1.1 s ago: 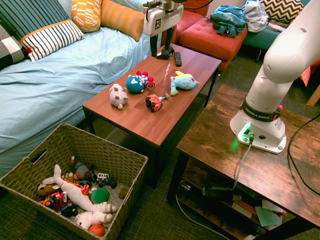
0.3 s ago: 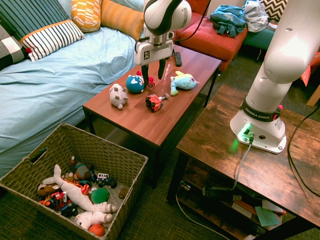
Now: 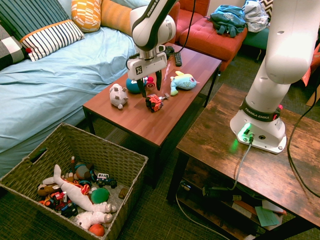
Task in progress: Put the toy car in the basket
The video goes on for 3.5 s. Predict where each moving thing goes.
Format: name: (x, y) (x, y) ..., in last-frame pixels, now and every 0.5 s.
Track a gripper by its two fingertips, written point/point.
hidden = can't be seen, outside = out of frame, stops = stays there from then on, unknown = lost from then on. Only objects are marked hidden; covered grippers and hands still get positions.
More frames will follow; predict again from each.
red toy truck: (155, 103) (155, 103) (154, 103) (153, 103) (129, 87) (100, 68) (50, 73) (79, 191)
green striped plush ball: (100, 196) (100, 196) (100, 196) (100, 196) (100, 196) (100, 196) (100, 196) (110, 193)
robot gripper: (145, 97)/(158, 91) (146, 105)/(160, 97) (146, 107)/(159, 99) (146, 107)/(156, 99) (121, 94)/(132, 83) (90, 78)/(103, 63) (37, 81)/(54, 64) (29, 72)/(53, 56)

